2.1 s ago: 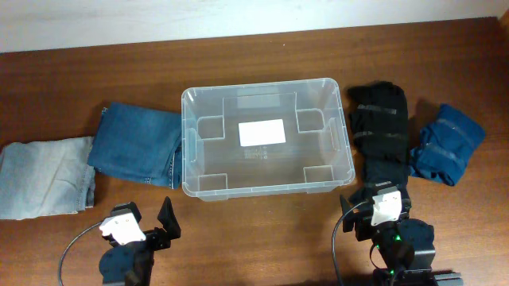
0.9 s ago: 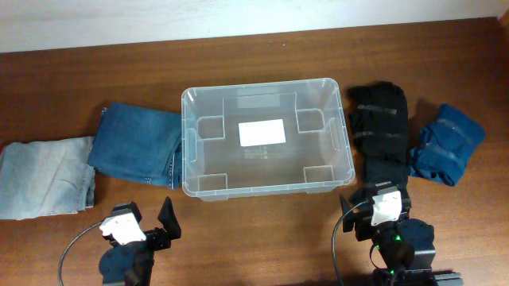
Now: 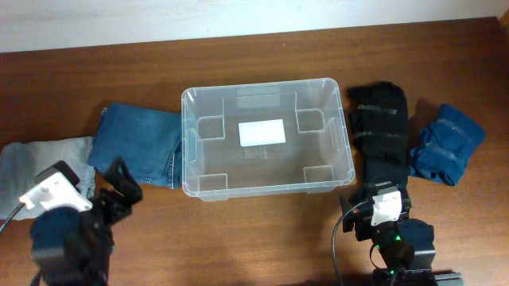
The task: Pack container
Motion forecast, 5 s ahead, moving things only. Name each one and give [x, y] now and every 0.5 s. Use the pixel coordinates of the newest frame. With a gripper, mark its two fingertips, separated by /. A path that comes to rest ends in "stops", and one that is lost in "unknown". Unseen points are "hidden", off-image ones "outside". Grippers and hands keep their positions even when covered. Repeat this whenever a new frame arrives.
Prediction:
light blue folded jeans: [45, 177] [45, 177] [45, 177] [45, 175] [51, 171] [65, 121] [140, 80] [276, 111] [292, 134] [299, 144] [289, 146]
dark blue folded jeans: [138, 145] [138, 145] [138, 145] [138, 145] [142, 143] [152, 142] [157, 142] stops
clear plastic bin: [266, 138] [266, 138] [266, 138] [266, 138] [269, 138] [274, 139] stops
left gripper: [118, 158]/[72, 168] [76, 179]/[51, 186] [57, 193]/[51, 208] [53, 187]/[48, 204] [56, 182]/[52, 198] [73, 137]/[66, 153] [144, 97]/[136, 110] [267, 122]/[257, 125] [286, 139]/[278, 141] [286, 135]/[277, 138] [215, 109]/[203, 117]

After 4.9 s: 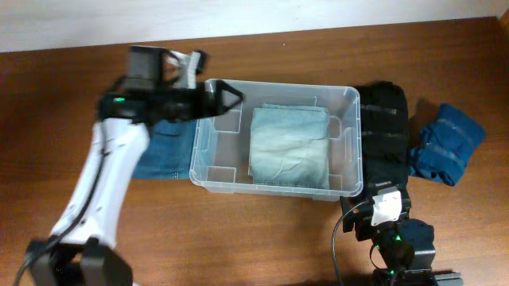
dark blue folded jeans: [157, 142] [157, 142] [157, 142] [156, 142] [155, 140] [157, 137] [204, 109] [238, 118] [243, 134] [241, 136] [241, 140]
left gripper: [243, 97]/[232, 106] [135, 143]/[124, 148] [155, 155]/[144, 167] [148, 158]/[141, 169] [140, 155]/[135, 163] [135, 141]/[129, 146] [189, 100]/[181, 108] [233, 99]/[226, 102] [235, 112]/[230, 108] [216, 99]/[211, 95] [242, 123]/[234, 121]

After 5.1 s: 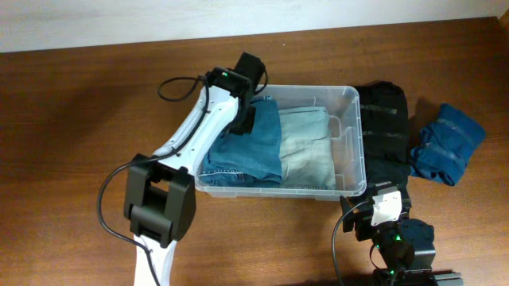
light blue folded jeans: [294, 148] [280, 144] [247, 134] stops
dark blue folded jeans: [241, 141] [227, 141] [192, 136] stops
clear plastic bin: [280, 141] [265, 139] [224, 131] stops
blue taped cloth bundle: [446, 145] [446, 145] [446, 145] [446, 145] [446, 145] [446, 145] [445, 145] [442, 142] [421, 129] [341, 92] [256, 124]
left gripper: [250, 130]/[240, 129] [233, 130]/[224, 128] [189, 107]/[180, 112] [164, 40]/[165, 68] [143, 35]/[148, 66] [122, 30]/[131, 65] [105, 25]/[118, 64] stops
right gripper: [342, 195]/[374, 188] [342, 195]/[374, 188] [341, 195]/[373, 187] [344, 188]/[376, 184] [387, 172]/[412, 176] [430, 157]/[447, 168] [461, 144]/[473, 161] [451, 147]/[459, 157] [428, 136]/[434, 143] [347, 99]/[352, 107] [264, 106]/[270, 114]

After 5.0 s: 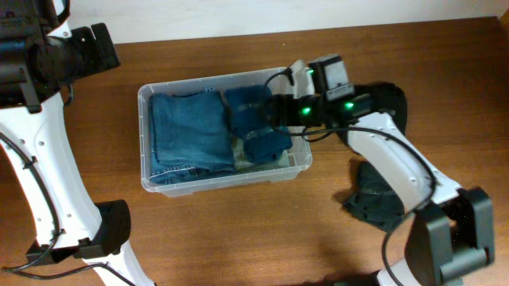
large black taped cloth bundle: [378, 122] [377, 123] [377, 123] [364, 122] [303, 103] [236, 107] [218, 129] [212, 138] stops
small black taped cloth bundle: [376, 195] [376, 195] [376, 195] [376, 195] [376, 195] [376, 195] [376, 195] [376, 195] [368, 192] [353, 186] [352, 185]
right gripper: [259, 110]/[264, 116] [321, 103]/[330, 114] [379, 115]/[386, 124] [373, 119]/[378, 126] [309, 102]/[313, 110] [286, 105]/[295, 107] [342, 111]/[358, 103] [374, 149]/[388, 153] [378, 171]/[387, 191] [377, 161]/[385, 182] [368, 169]/[375, 186]

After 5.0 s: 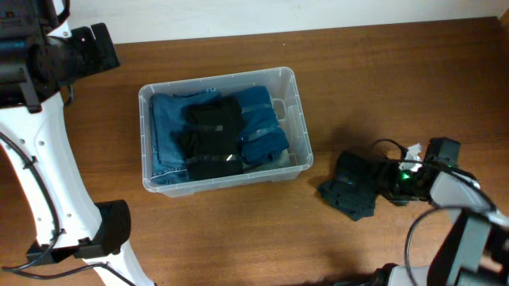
small black taped cloth bundle: [352, 185] [330, 185] [292, 149] [263, 125] [261, 131] stops
right gripper: [367, 170]/[374, 186] [347, 170]/[352, 180] [307, 139]/[312, 147] [280, 116]/[286, 123] [288, 114]/[297, 121] [309, 128]/[323, 126] [350, 141]/[387, 143] [360, 175]/[403, 169] [353, 184]/[392, 178] [346, 194]/[380, 187] [340, 201]/[371, 194]

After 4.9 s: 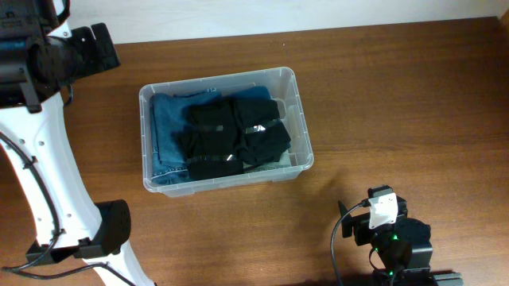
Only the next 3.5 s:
left gripper: [105, 25]/[118, 64] [94, 35]/[90, 65] [97, 87]/[66, 97] [141, 163]/[109, 162] [161, 193]/[132, 196] [162, 195]/[134, 200] stops

